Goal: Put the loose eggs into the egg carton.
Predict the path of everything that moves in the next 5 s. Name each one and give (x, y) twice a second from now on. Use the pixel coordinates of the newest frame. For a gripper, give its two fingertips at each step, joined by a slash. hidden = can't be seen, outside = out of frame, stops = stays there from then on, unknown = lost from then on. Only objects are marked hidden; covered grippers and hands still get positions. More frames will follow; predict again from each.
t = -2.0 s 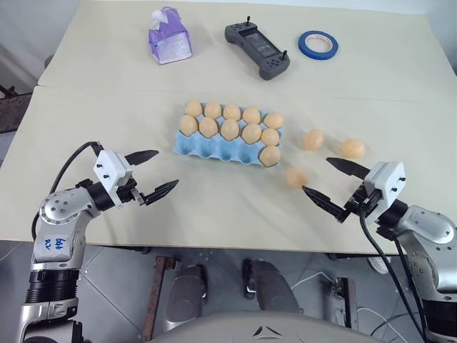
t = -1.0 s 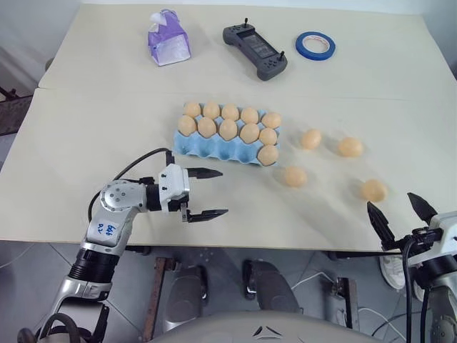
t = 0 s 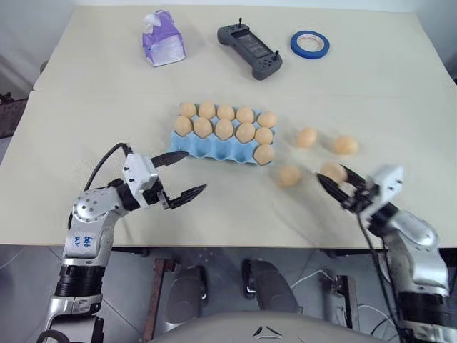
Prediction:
brown egg: (333, 174) (251, 139) (253, 154) (245, 152) stops
brown egg: (288, 176) hidden (303, 179) (293, 175) (295, 177) (276, 168) (230, 147) (221, 147) (222, 147) stops
brown egg: (345, 145) (354, 149) (361, 152) (348, 146) (351, 148) (352, 148) (354, 149) (353, 149) stops
brown egg: (306, 138) (315, 140) (321, 141) (309, 138) stops
left gripper: (189, 153)/(207, 185) (175, 159)/(194, 187) (192, 155)/(210, 186) (224, 165)/(232, 199) (214, 167)/(225, 201) (196, 166)/(212, 197) (169, 163)/(191, 189) (178, 160)/(199, 188) (202, 159)/(217, 189) (218, 157)/(229, 191) (205, 156)/(221, 189)
right gripper: (316, 174)/(339, 165) (236, 143)/(254, 129) (276, 161)/(303, 138) (333, 207)/(366, 190) (298, 192)/(320, 174) (266, 174)/(284, 161) (222, 156)/(238, 139) (244, 160)/(261, 142) (300, 164)/(326, 149) (341, 156)/(372, 141) (328, 142)/(343, 135)

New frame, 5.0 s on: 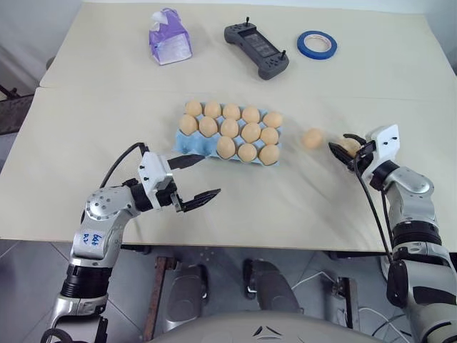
brown egg: (351, 148) (301, 122) (225, 141) (188, 142) (185, 144) (180, 144) (181, 144) (181, 142) (186, 135) (191, 129) (203, 145)
left gripper: (205, 156)/(221, 189) (159, 156)/(183, 180) (155, 160)/(181, 183) (163, 158)/(188, 182) (184, 152)/(206, 179) (161, 156)/(186, 180) (140, 165)/(168, 185) (141, 165)/(170, 185) (141, 163)/(170, 183) (141, 161)/(171, 182) (152, 157)/(179, 179)
right gripper: (328, 142)/(343, 135) (276, 121)/(286, 109) (203, 142)/(214, 124) (197, 160)/(214, 133) (258, 171)/(280, 147) (209, 159)/(228, 127) (171, 158)/(186, 132) (166, 148)/(177, 131) (174, 138)/(182, 124) (183, 128)/(188, 117) (218, 148)/(229, 133)

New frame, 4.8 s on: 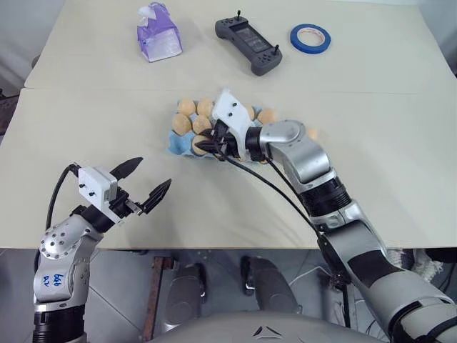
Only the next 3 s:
brown egg: (307, 136) (312, 137) (311, 136) (310, 136) (305, 134) (212, 128) (177, 141)
left gripper: (143, 158)/(171, 179) (167, 156)/(191, 181) (197, 153)/(215, 183) (205, 154)/(221, 185) (191, 157)/(212, 185) (149, 169)/(176, 189) (138, 172)/(167, 190)
right gripper: (195, 144)/(200, 133) (254, 153)/(272, 133) (301, 163)/(328, 146) (301, 149)/(329, 137) (285, 130)/(304, 121) (190, 131)/(202, 113) (154, 145)/(170, 117)

